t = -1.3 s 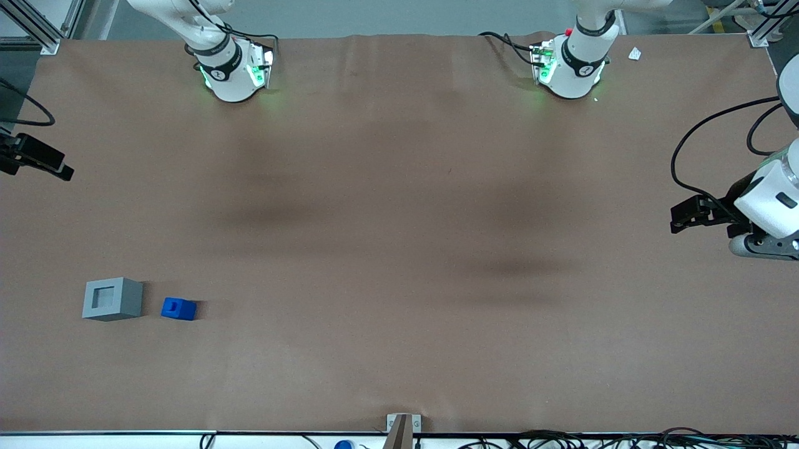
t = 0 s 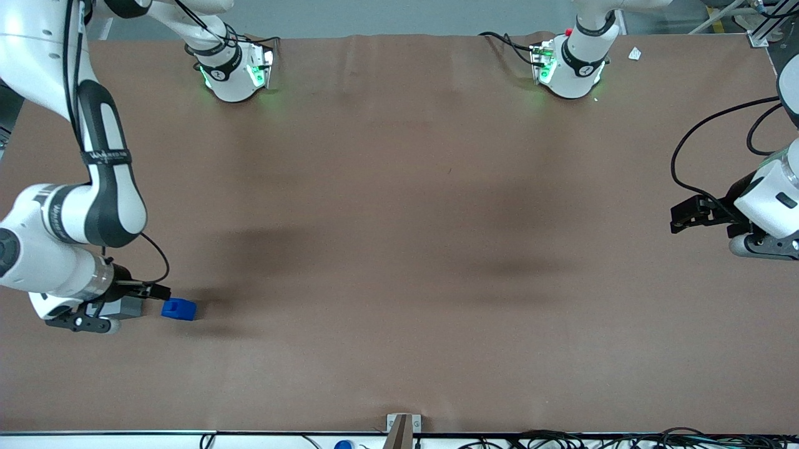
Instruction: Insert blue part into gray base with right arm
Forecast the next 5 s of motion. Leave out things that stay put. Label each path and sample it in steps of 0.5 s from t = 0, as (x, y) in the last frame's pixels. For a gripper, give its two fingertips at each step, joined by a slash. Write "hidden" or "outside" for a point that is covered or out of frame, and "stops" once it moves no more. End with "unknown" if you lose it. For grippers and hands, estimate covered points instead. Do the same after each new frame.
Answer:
small blue block: (178, 308) (178, 308) (178, 308) (165, 304) (137, 295) (123, 295) (108, 295) (97, 294) stops
left gripper: (169, 299)/(170, 289) (175, 305)/(176, 294) (181, 310)/(182, 299) (171, 308)/(173, 296) (143, 298)/(144, 285) (128, 298)/(128, 285) (114, 297)/(112, 284) (102, 297)/(100, 283) stops

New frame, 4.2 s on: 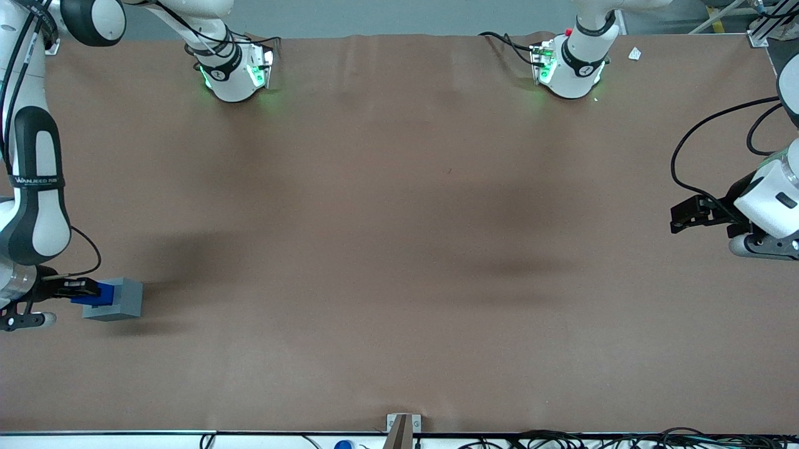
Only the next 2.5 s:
left gripper: (99, 297)/(97, 283) (101, 299)/(100, 285) (103, 300)/(103, 286) (105, 301)/(106, 287) (110, 261)/(112, 249) (115, 220)/(117, 210)

